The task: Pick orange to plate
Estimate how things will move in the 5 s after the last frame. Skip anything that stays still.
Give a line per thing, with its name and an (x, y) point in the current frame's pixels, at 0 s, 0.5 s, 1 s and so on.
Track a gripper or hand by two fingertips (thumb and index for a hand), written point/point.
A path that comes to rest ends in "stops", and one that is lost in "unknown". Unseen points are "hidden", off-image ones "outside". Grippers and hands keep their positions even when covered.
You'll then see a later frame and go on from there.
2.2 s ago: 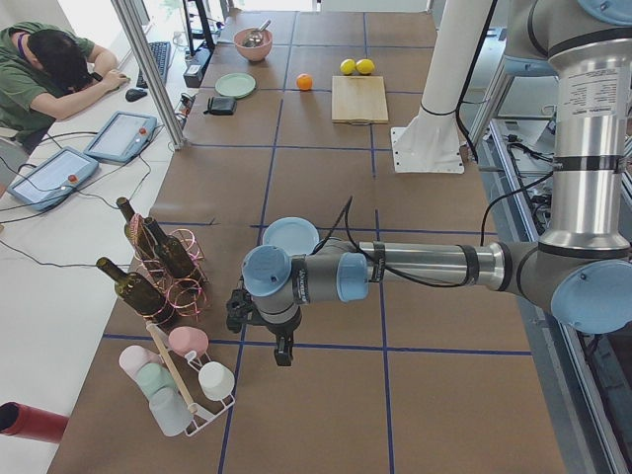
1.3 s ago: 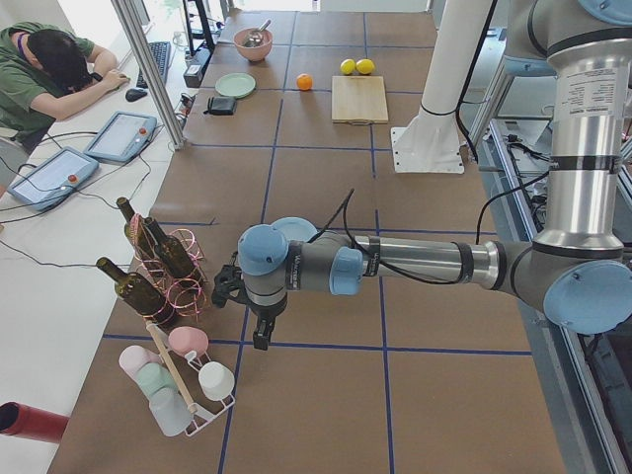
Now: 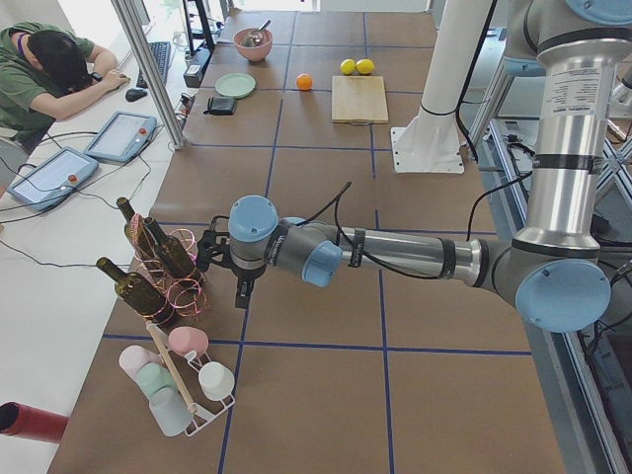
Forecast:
light blue plate: (290, 240) (290, 240) (290, 240) (290, 240) (290, 240) (290, 240) (290, 240) (290, 237) (288, 223) (284, 190) (280, 157)
robot's left gripper: (244, 300)/(251, 267) (263, 287)/(268, 257) (284, 285)/(288, 257) (295, 278)/(297, 253) (295, 275)/(297, 252) (293, 275)/(294, 256) (292, 272)/(293, 258) (292, 262)/(292, 262) (285, 250)/(286, 249) (260, 214)/(260, 214) (277, 168)/(277, 167)
robot's right gripper: (303, 1)/outside (302, 2)/outside (302, 3)/outside (302, 4)/outside (302, 4)/outside (302, 4)/outside (302, 4)/outside (302, 4)/outside (302, 4)/outside (302, 7)/(301, 1) (299, 14)/(300, 8)

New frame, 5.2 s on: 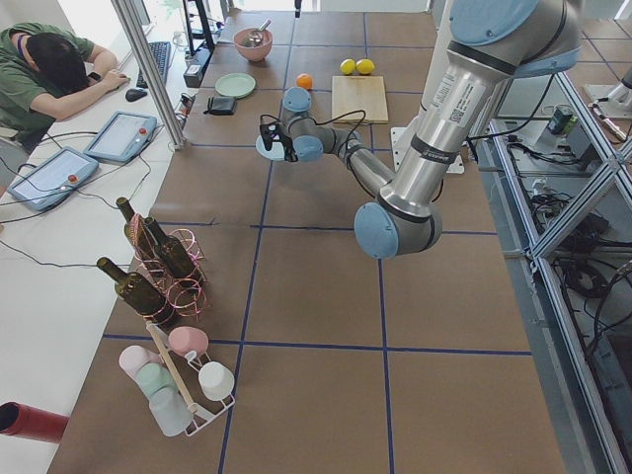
light blue plate: (278, 145) (293, 145) (304, 144) stops
robot's left gripper: (287, 160)/(286, 159) (306, 156)/(306, 156) (312, 159)/(312, 158) (306, 157)/(301, 142) (297, 148)/(292, 127) (295, 147)/(289, 126) (295, 147)/(289, 126) (295, 147)/(289, 125) (295, 146)/(289, 125) (295, 146)/(289, 125) (288, 144)/(283, 123)
robot's right gripper: (298, 17)/(299, 11) (295, 25)/(297, 19) (294, 32)/(296, 26) (294, 45)/(297, 37) (297, 64)/(298, 55) (302, 78)/(301, 67) (304, 83)/(303, 72) (306, 87)/(305, 76) (304, 90)/(302, 79) (304, 90)/(302, 79) (301, 85)/(300, 77)

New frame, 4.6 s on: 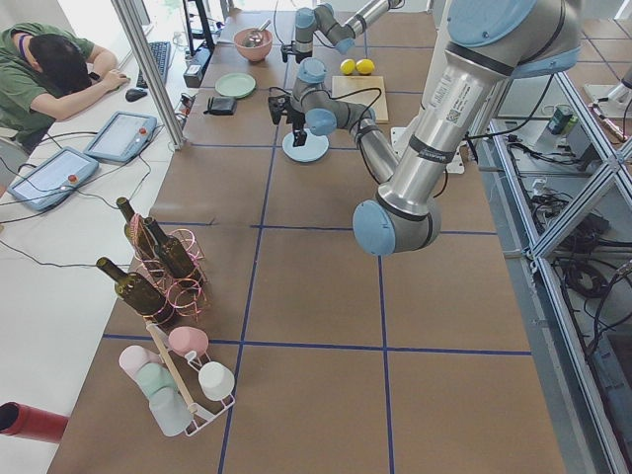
hand on the left: (120, 73)/(129, 79) (120, 73)/(129, 79) (120, 73)/(129, 79) (120, 73)/(129, 79) (120, 73)/(129, 79) (120, 73)/(129, 79) (120, 73)/(129, 79) (120, 73)/(129, 79) (117, 71)/(126, 78) (112, 68)/(121, 76) (107, 67)/(116, 75)
robot's left gripper: (295, 146)/(289, 124) (286, 145)/(282, 124) (270, 160)/(272, 139) (248, 194)/(257, 174) (240, 210)/(252, 190) (240, 216)/(252, 196) (237, 233)/(251, 211) (228, 274)/(246, 248) (246, 323)/(265, 292) (255, 342)/(272, 308) (263, 349)/(279, 315)
robot's right gripper: (304, 89)/(302, 80) (300, 85)/(298, 76) (292, 92)/(292, 85) (291, 125)/(292, 115) (301, 147)/(302, 136) (304, 149)/(304, 137) (295, 140)/(296, 126) (287, 94)/(286, 82) (287, 50)/(284, 39) (298, 19)/(294, 10) (306, 10)/(303, 2)

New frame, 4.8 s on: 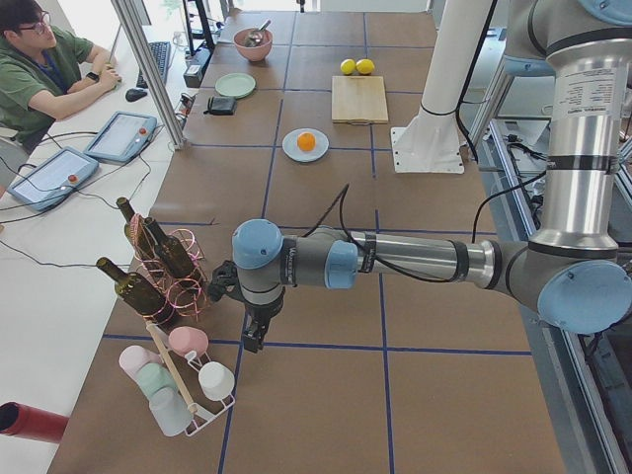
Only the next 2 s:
reacher stick with green handle: hidden hidden hidden (97, 38) (134, 52)
hand on the left: (110, 67)/(118, 75) (104, 67)/(113, 74) (99, 66)/(108, 74) (94, 68)/(102, 75) (89, 78)/(95, 84)
robot's left gripper: (259, 346)/(275, 312) (264, 350)/(280, 316) (266, 354)/(282, 320) (269, 360)/(284, 325) (272, 360)/(285, 325)
robot's right gripper: (302, 12)/(299, 4) (309, 7)/outside stops

